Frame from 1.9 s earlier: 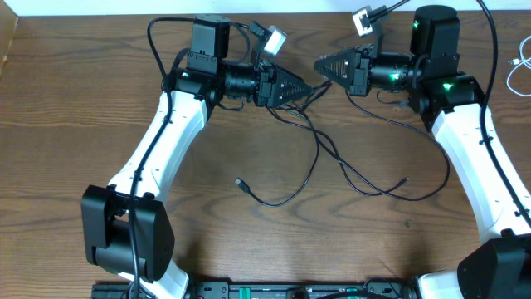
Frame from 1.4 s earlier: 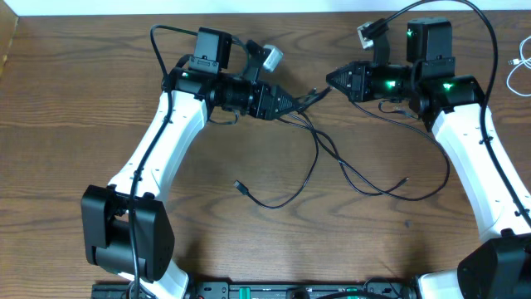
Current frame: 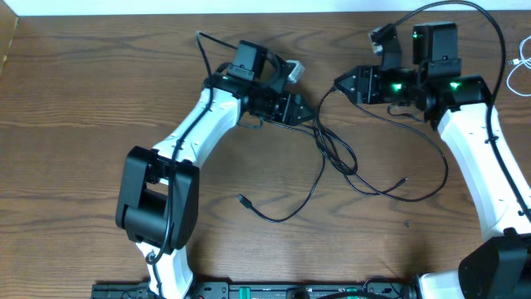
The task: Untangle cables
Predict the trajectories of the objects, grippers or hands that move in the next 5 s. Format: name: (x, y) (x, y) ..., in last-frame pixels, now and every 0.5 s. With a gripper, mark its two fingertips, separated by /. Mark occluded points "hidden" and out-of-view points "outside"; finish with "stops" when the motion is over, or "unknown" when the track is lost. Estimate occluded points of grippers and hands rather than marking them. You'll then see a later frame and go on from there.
long black cable: (373, 149) (373, 145) (363, 132) (316, 96) (302, 100) (298, 103) (296, 106) (295, 110) (293, 109) (291, 101) (288, 92)
short black cable: (303, 158) (303, 160) (301, 152) (292, 115) (290, 125) (290, 128) (290, 130) (290, 132) (287, 131) (280, 127) (272, 123)
robot's left gripper: (299, 111)/(315, 115) (311, 124)/(332, 124) (315, 104)/(316, 104) (312, 44)/(313, 44) (296, 38)/(297, 38) (297, 47)/(298, 47) (296, 53)/(297, 53) (296, 54)/(297, 54) (272, 71)/(273, 71) (262, 58)/(264, 58) (237, 40)/(238, 40)
robot's right gripper: (336, 82)/(349, 82) (362, 82)/(378, 86) (365, 87)/(382, 91) (343, 87)/(358, 88) (316, 98)/(332, 89) (296, 87)/(312, 87) (276, 97)/(288, 104) (263, 111)/(263, 111) (320, 66)/(320, 66) (292, 124)/(309, 120) (281, 143)/(295, 135)

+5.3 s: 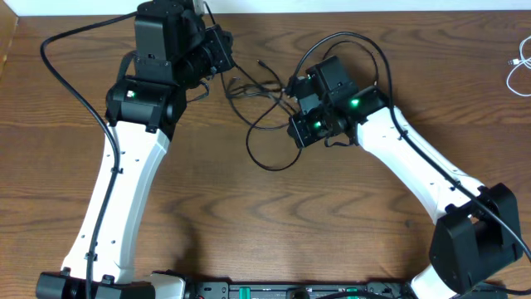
long black cable: (286, 87) (274, 91) (261, 95) (251, 98) (250, 98) (249, 98) (257, 93) (269, 87) (276, 84) (264, 82) (264, 83)
short black cable: (267, 120) (327, 128) (387, 135) (447, 138) (503, 122) (523, 155) (518, 178) (514, 173) hidden (516, 174) (516, 174)
robot's left gripper: (227, 38)/(228, 37) (184, 50)/(185, 50) (156, 53)/(157, 52) (149, 55)/(151, 54) (150, 57)/(151, 57) (153, 57)/(155, 56) (165, 57)/(166, 56) (231, 18)/(232, 18) outside outside outside
robot's right gripper: (293, 130)/(293, 130) (451, 59)/(451, 59) (523, 90)/(523, 90) outside outside outside outside (445, 35)/(474, 46) (335, 52)/(362, 46) (278, 64)/(302, 52) (259, 71)/(279, 61)

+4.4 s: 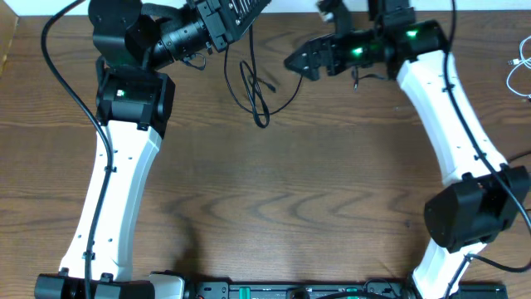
long black cable: (264, 81) (264, 83) (264, 84) (270, 77) (280, 65) (295, 99) (293, 116) (286, 125) (279, 135) (271, 133) (271, 133)
robot's left gripper: outside outside outside outside (191, 5)/(192, 4) (203, 65)/(220, 59) (227, 80)/(257, 76) (254, 94)/(284, 93) (264, 107)/(291, 106) (287, 115)/(309, 121) (286, 114)/(305, 120)
robot's right gripper: (285, 64)/(310, 53) (257, 72)/(277, 62) (278, 70)/(292, 61) (277, 75)/(298, 74) (342, 88)/(342, 88) (320, 91)/(320, 91) (322, 90)/(322, 90) (326, 92)/(326, 92) (336, 87)/(347, 90) (360, 84)/(373, 88) (361, 85)/(375, 89)

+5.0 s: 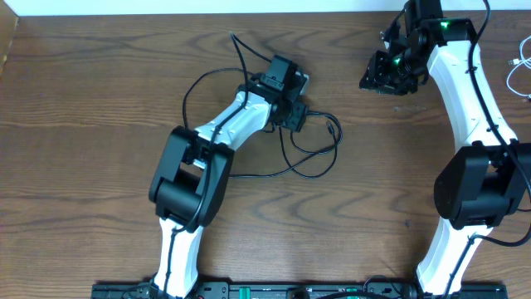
long black cable: (271, 133) (271, 133) (270, 133) (272, 131) (276, 127) (276, 121) stops
robot's left gripper: (286, 114)/(305, 120) (293, 117)/(306, 122) (296, 133)/(297, 133) (287, 104)/(289, 104) (287, 97)/(289, 97) (279, 89)/(280, 89) (279, 89)/(280, 89) (277, 89)/(279, 89) (277, 89)/(279, 89) (278, 89)/(279, 89) (288, 83)/(289, 83)
robot's right gripper: (361, 85)/(375, 89) (361, 85)/(375, 89) (349, 89)/(363, 91) (322, 98)/(337, 93) (350, 93)/(362, 93) (330, 78)/(350, 73) (337, 68)/(362, 65) (321, 78)/(347, 74) (319, 80)/(346, 79) (318, 78)/(346, 74) (320, 88)/(349, 87)

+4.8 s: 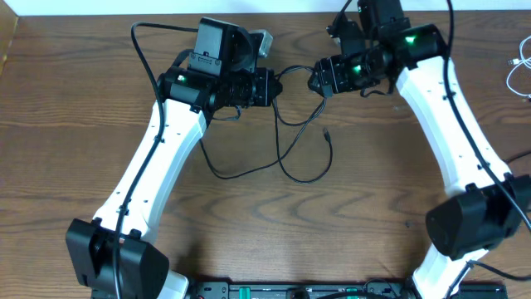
long black cable: (271, 123) (275, 123) (276, 127) (277, 129) (277, 129) (277, 129) (277, 129) (278, 130) (282, 130) stops
robot's left gripper: (280, 87)/(281, 87) (280, 76)/(281, 76) (260, 68)/(261, 67) (276, 87)/(288, 85) (286, 101)/(300, 99) (282, 104)/(293, 104) (282, 106)/(294, 107) (289, 112)/(291, 112) (305, 113)/(306, 113) (312, 91)/(314, 91) (324, 82)/(325, 82)
robot's right gripper: (311, 85)/(338, 80) (336, 89)/(365, 91) (365, 85)/(391, 90) (361, 84)/(388, 89) (361, 85)/(389, 90) (361, 85)/(389, 90) (359, 88)/(387, 93) (356, 88)/(384, 93) (339, 80)/(362, 85) (322, 81)/(338, 85) (325, 80)/(332, 82)

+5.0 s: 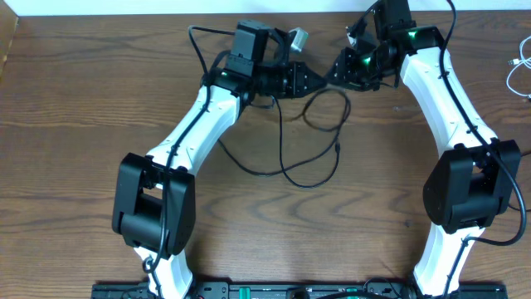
long black cable: (283, 131) (280, 131) (280, 131) (280, 131) (280, 132) (276, 134) (273, 136) (290, 135) (333, 131) (379, 133) (425, 141)
robot's left gripper: (324, 82)/(325, 82) (304, 94)/(309, 93) (291, 105)/(308, 103) (240, 93)/(259, 87) (208, 93)/(228, 86) (201, 98)/(220, 90) stops
robot's right gripper: (325, 80)/(332, 82) (330, 86)/(342, 89) (332, 86)/(352, 90) (327, 105)/(351, 108) (294, 119)/(318, 112) (267, 109)/(291, 108) (274, 115)/(278, 116) (301, 124)/(301, 124) (395, 85)/(395, 85) outside outside

